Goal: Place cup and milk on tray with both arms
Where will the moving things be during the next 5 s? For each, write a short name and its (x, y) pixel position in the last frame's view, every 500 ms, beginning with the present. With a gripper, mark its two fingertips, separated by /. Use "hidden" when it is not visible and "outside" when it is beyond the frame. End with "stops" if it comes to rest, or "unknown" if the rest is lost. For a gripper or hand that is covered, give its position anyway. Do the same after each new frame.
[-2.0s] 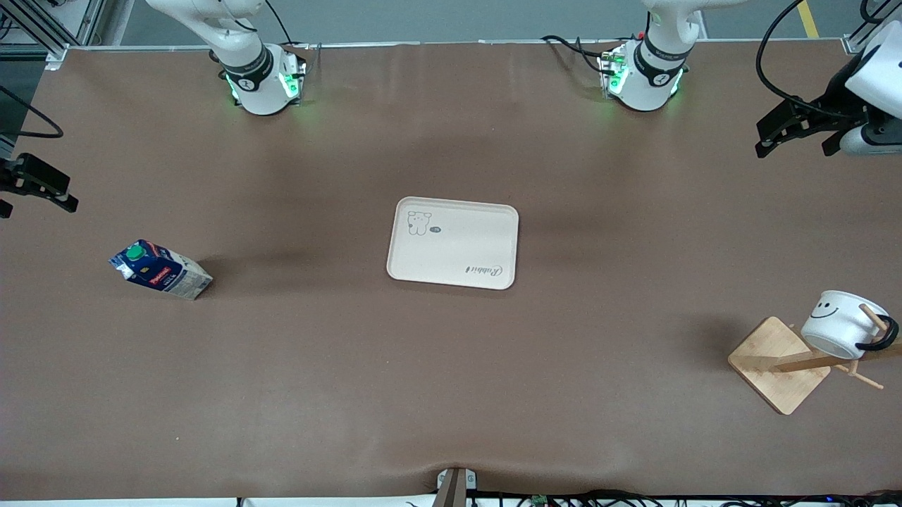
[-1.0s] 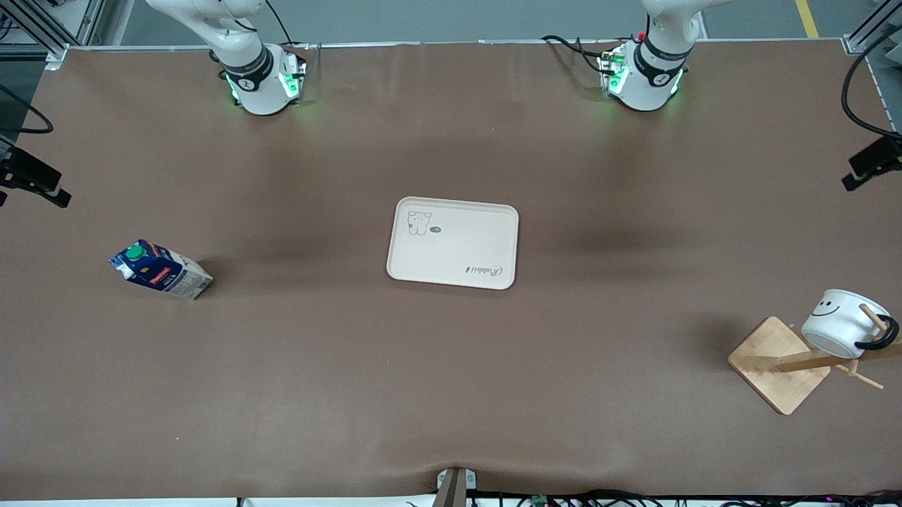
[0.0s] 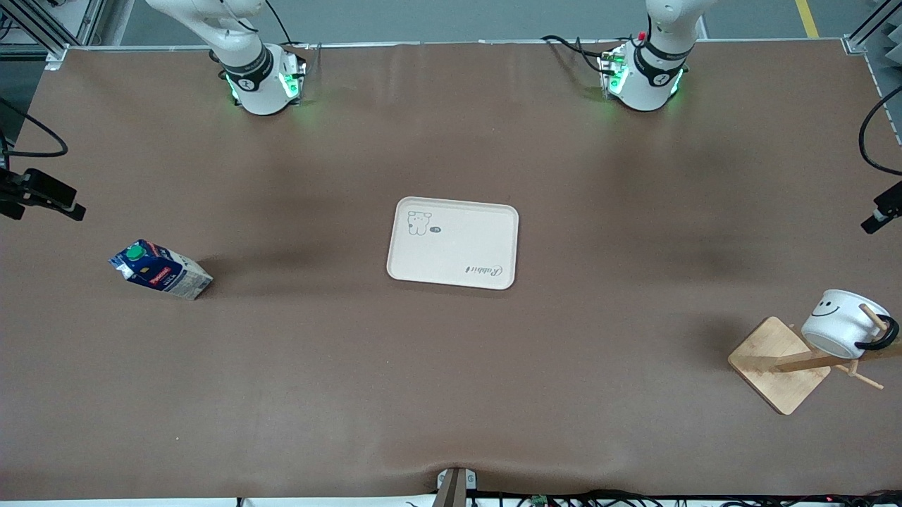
blue and white milk carton: (163, 269) (163, 269) (163, 269) (163, 269) (163, 269) (164, 269) (167, 268) (167, 270) (150, 287) (158, 313) (210, 314)
white smiley mug: (846, 324) (846, 324) (846, 324) (845, 327) (843, 328) (835, 317) (792, 289) (708, 283) hidden hidden hidden
robot's left gripper: (867, 231)/outside (855, 269)/(890, 279) (833, 297)/(866, 306) (826, 310)/(837, 314) (823, 314)/(826, 315) (816, 297)/(819, 298) (777, 271)/(781, 271) (656, 271)/(659, 270) (525, 262)/(529, 261) (474, 238)/(478, 237) (471, 237)/(474, 236)
robot's right gripper: (24, 214)/(81, 215) (45, 239)/(98, 240) (68, 248)/(119, 249) (89, 260)/(134, 263) (95, 263)/(134, 271) (96, 254)/(133, 266) (114, 251)/(147, 263) (137, 245)/(157, 254) (106, 268)/(126, 274) (121, 294)/(146, 295) (177, 296)/(203, 294)

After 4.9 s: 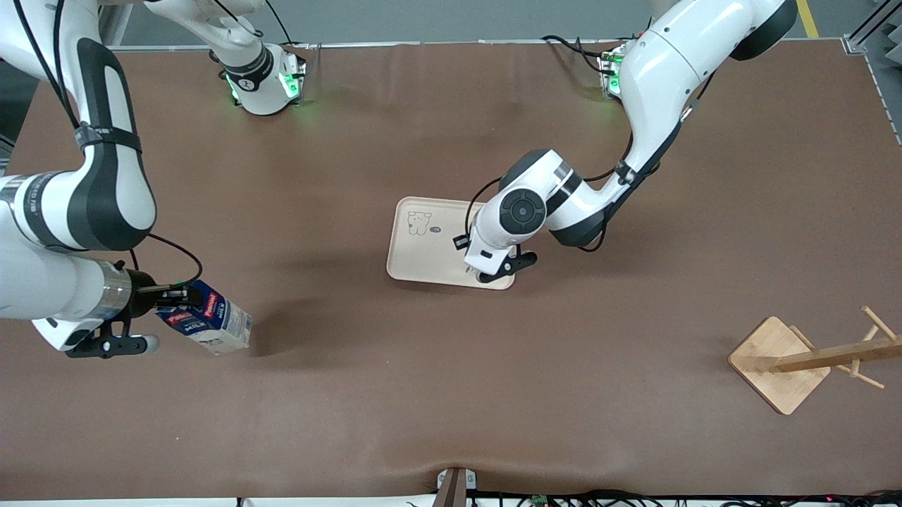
blue and white milk carton: (204, 317) (256, 287) (317, 264) (373, 247) (402, 240) stops
robot's left gripper: (471, 238)/(475, 237) (467, 231)/(472, 229) (461, 241)/(486, 230) (474, 248)/(510, 230) (567, 263)/(606, 239) (708, 294)/(751, 271) (744, 289)/(794, 270) (769, 280)/(823, 262) (773, 271)/(830, 253) (762, 235)/(821, 221) (748, 196)/(807, 185)
robot's right gripper: (174, 300)/(200, 299) (225, 272)/(252, 271) (291, 250)/(317, 252) (355, 220)/(380, 225) (384, 226)/(407, 231) (392, 221)/(416, 225) (382, 222)/(421, 229) (342, 239)/(384, 250) (274, 246)/(318, 263) (198, 254)/(244, 272) (101, 218)/(153, 225)

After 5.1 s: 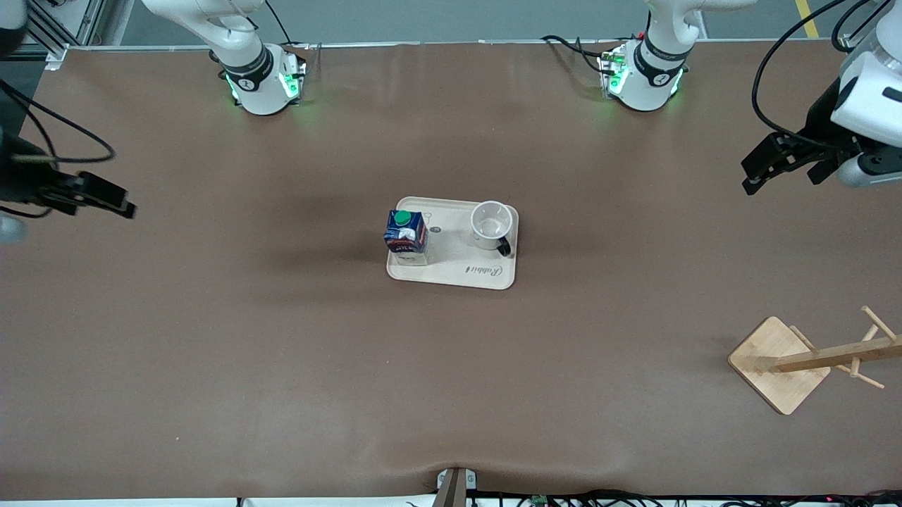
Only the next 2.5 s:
robot's left gripper: (748, 191)/(807, 181) (754, 179)/(815, 175) (742, 176)/(803, 175) stops
robot's right gripper: (81, 211)/(134, 214) (25, 203)/(79, 201) (32, 195)/(89, 192) (30, 188)/(87, 185) (28, 186)/(85, 184) unknown

